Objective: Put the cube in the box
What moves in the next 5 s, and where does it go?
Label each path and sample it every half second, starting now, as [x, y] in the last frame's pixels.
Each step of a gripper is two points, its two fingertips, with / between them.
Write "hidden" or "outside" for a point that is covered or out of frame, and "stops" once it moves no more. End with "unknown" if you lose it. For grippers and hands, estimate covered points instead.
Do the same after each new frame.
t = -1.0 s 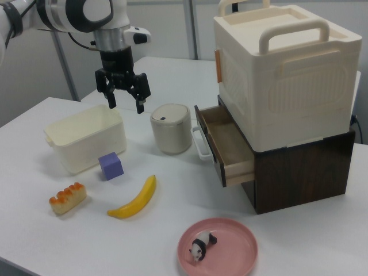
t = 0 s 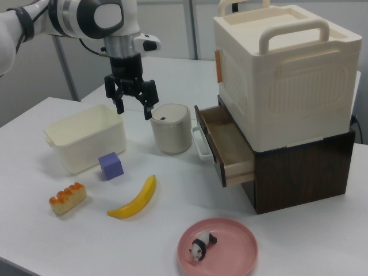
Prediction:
gripper: [149, 120]/[123, 115] [149, 120]/[123, 115] [150, 120]/[124, 115] [150, 120]/[124, 115] [150, 119]/[124, 114] [150, 119]/[124, 114] [149, 120]/[123, 115] [147, 126]/[121, 122] [145, 128]/[117, 124] [142, 135]/[112, 133] [142, 143]/[110, 143]

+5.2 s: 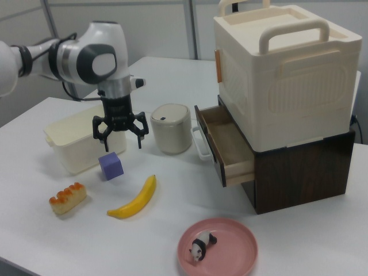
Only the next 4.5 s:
purple cube: [111, 166] [111, 166] [111, 166] [103, 154] [92, 138] [80, 122] [74, 142] [73, 151] stops
gripper: [140, 148]/[110, 151] [135, 151]/[108, 159] [124, 156]/[99, 166] [125, 167]/[106, 175] [124, 150]/[108, 156] [98, 120]/[81, 125] [82, 127]/[57, 134] [92, 108]/[66, 112] [131, 107]/[109, 102] [153, 118]/[132, 112]

